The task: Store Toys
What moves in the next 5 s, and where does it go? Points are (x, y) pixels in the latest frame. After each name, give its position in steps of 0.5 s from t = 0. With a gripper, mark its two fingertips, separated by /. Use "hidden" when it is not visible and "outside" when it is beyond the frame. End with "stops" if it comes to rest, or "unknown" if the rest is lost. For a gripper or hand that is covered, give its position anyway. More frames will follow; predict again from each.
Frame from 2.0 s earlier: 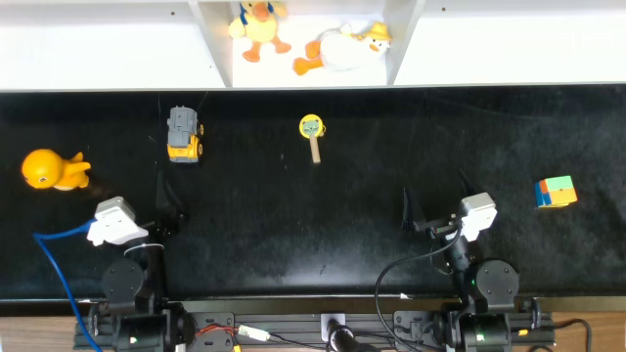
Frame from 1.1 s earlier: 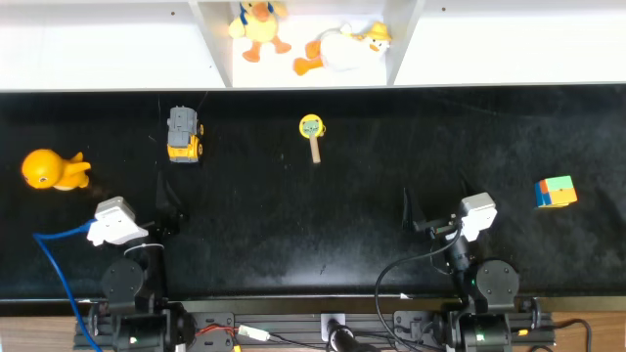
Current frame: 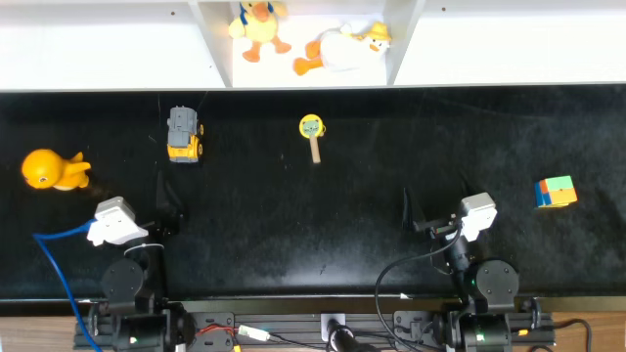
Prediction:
robot's left gripper: (114, 191)/(161, 174) (118, 183)/(165, 170) (66, 208)/(121, 180) outside/(11, 133) outside outside/(38, 178) outside/(52, 186) (6, 196)/(57, 184) (22, 172)/(73, 168) (32, 172)/(61, 169) (26, 164)/(42, 161)

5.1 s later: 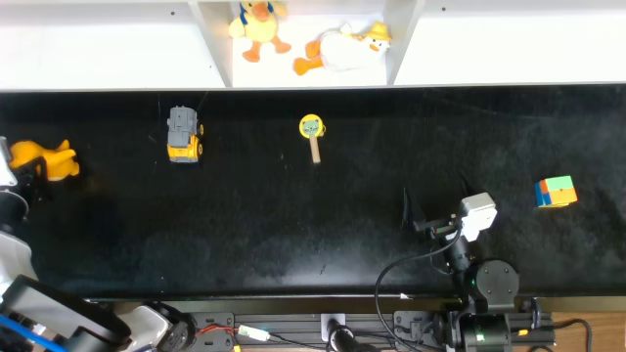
orange dinosaur toy: (43, 161) (48, 116) (53, 75) (56, 58) (51, 46) (56, 45) stops
robot's left gripper: (26, 164)/(41, 160) (19, 115)/(37, 111) (33, 72)/(53, 70) (36, 58)/(54, 56) (29, 45)/(47, 43) (41, 46)/(58, 44) (28, 48)/(72, 43) (26, 50)/(78, 44) (26, 78)/(83, 70) (109, 121)/(162, 116) (154, 148)/(203, 142)

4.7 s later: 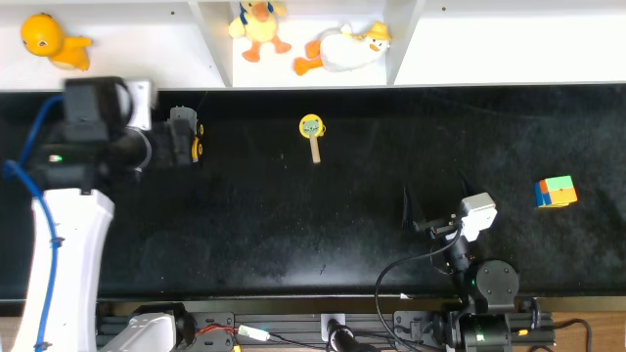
grey and yellow toy truck: (184, 135) (184, 135) (184, 134) (184, 133) (183, 127) (177, 104) (169, 78) (165, 54) stops
robot's left gripper: (140, 139)/(191, 135) (156, 149)/(203, 143) (165, 155)/(210, 149) (173, 147)/(199, 143) (173, 150)/(198, 146) (157, 131)/(184, 127) (154, 98)/(180, 94) (154, 69)/(179, 67) (144, 68)/(191, 65) (139, 98)/(191, 95) (122, 179)/(183, 175)

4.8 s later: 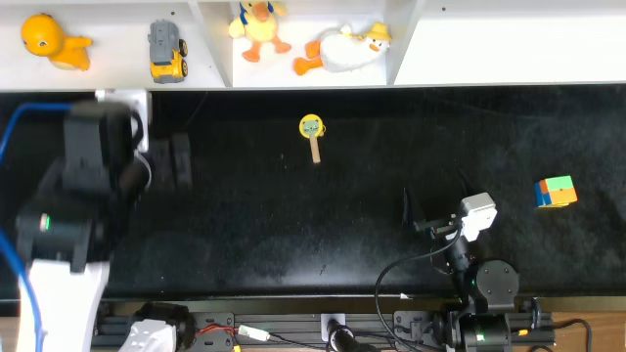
robot's left gripper: (124, 145)/(184, 141) (118, 192)/(179, 186) (114, 188)/(175, 180) (116, 192)/(167, 179) (126, 182)/(175, 172) (136, 184)/(183, 176) stops
robot's right gripper: (407, 185)/(458, 171) (407, 185)/(458, 171) (407, 185)/(458, 171) (407, 185)/(458, 171) (407, 185)/(458, 171) (407, 185)/(458, 171) (407, 185)/(458, 171) (407, 185)/(458, 171) (402, 188)/(451, 172) (402, 189)/(443, 179) (379, 132)/(429, 126)

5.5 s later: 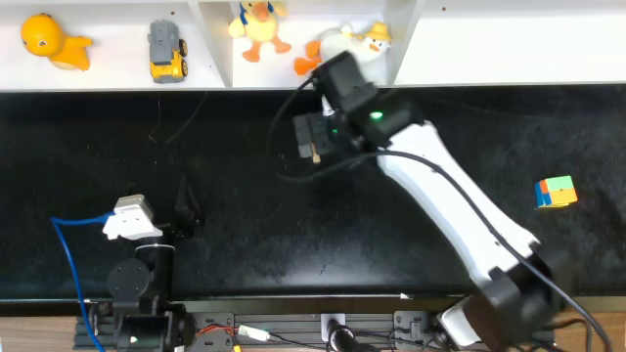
yellow rattle drum: (312, 134) (312, 134) hidden hidden hidden (323, 153) hidden (456, 94) (453, 83) (450, 64) (446, 46)
robot's right gripper: (304, 139)/(352, 123) (299, 150)/(343, 137) (297, 167)/(336, 155) (305, 162)/(328, 156) (315, 164)/(322, 162) (323, 183)/(329, 182) (363, 168)/(371, 167) (441, 149)/(447, 151) (441, 104)/(448, 104) (441, 71)/(447, 70) (436, 71)/(442, 70)

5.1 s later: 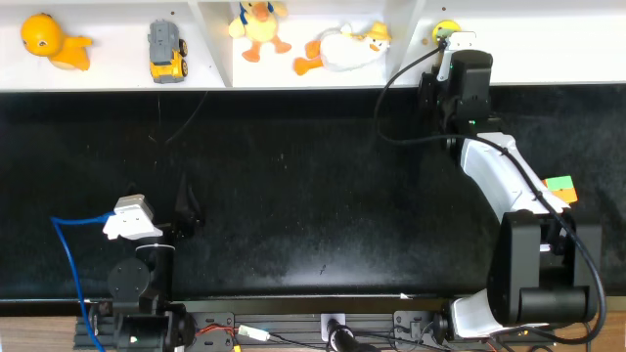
robot's right gripper: (436, 71)/(442, 70) (419, 73)/(461, 72) (464, 100)/(513, 124) (492, 128)/(527, 172) (528, 159)/(546, 206) (538, 168)/(564, 210) (537, 180)/(568, 219) (557, 181)/(583, 222) (556, 175)/(582, 217) (544, 182)/(570, 221) (548, 187)/(565, 213)

